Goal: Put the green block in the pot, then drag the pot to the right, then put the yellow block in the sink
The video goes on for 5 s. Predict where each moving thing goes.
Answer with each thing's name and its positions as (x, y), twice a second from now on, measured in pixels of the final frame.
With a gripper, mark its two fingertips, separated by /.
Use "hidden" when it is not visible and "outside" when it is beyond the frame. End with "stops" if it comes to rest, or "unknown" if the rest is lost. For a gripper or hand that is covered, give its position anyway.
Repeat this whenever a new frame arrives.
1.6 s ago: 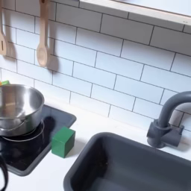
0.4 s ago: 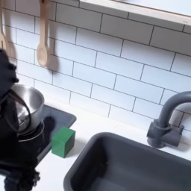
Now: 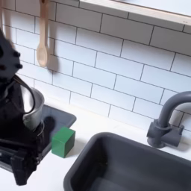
gripper: outside/(26, 174) (6, 143)/(38, 152) (20, 129)/(49, 138) (35, 123)/(63, 132) (43, 117)/(69, 125) (48, 120)/(73, 127) (55, 126)/(78, 133) (57, 129)/(79, 137) (55, 137)/(77, 145) (60, 142)/(74, 147) (62, 142)/(73, 146)

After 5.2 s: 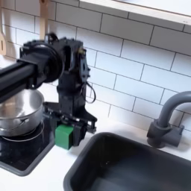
green block: (65, 135) (59, 113) (47, 92) (26, 85) (15, 82) (9, 93) (13, 109) (20, 113) stops
gripper: (63, 135)/(74, 139) (61, 113)/(73, 116) (47, 90)/(60, 93) (24, 79)/(37, 82) (11, 77)/(25, 81) (7, 79)/(20, 82) outside/(21, 85) outside/(19, 91) outside/(19, 100) (15, 103)/(18, 103) (18, 108)/(18, 108)

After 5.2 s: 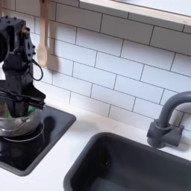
green block: (20, 113) (21, 119) (25, 123) (27, 126) (29, 128) stops
steel pot: (16, 110) (18, 115) (21, 120) (23, 123) (25, 125) (26, 127) stops
gripper: (20, 110)/(20, 110) (27, 119)/(27, 119) (34, 123)/(34, 123) (35, 125)/(35, 125) (42, 129)/(42, 129) (36, 118)/(39, 119) (20, 106)/(40, 112) (17, 103)/(40, 109) outside/(24, 98) outside/(11, 96) outside

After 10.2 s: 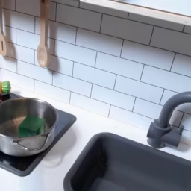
yellow block: hidden hidden hidden hidden hidden (17, 100) (47, 111) (76, 122) (89, 140) (98, 160) (106, 181)
gripper: outside outside outside outside outside (4, 92)/(23, 95) (40, 104)/(59, 108) (65, 111)/(84, 117) (93, 123)/(112, 130) (117, 131)/(136, 139) (122, 137)/(144, 148)

